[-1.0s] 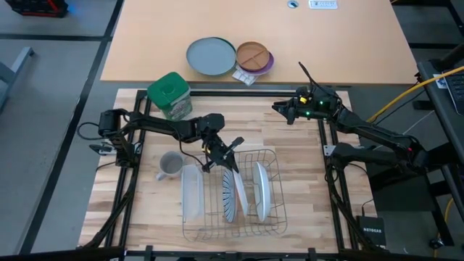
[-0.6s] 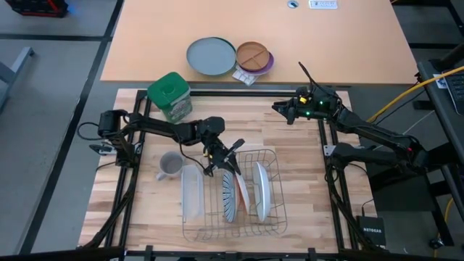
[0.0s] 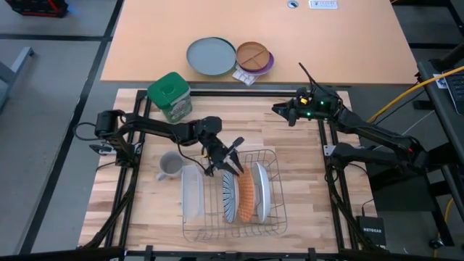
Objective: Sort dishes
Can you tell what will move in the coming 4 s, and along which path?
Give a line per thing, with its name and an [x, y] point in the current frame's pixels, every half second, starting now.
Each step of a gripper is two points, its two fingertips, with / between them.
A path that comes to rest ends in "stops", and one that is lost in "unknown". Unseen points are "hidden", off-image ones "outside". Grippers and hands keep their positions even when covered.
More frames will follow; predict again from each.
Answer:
robot's left gripper: [244, 172]/[240, 176] [218, 137]/[217, 140] [179, 138]/[179, 138] [177, 138]/[177, 139] [180, 142]/[180, 142] stops
robot's right gripper: [272, 108]/[274, 105] [286, 110]/[287, 106] [288, 124]/[288, 120] [288, 132]/[288, 128] [284, 147]/[284, 143] stops

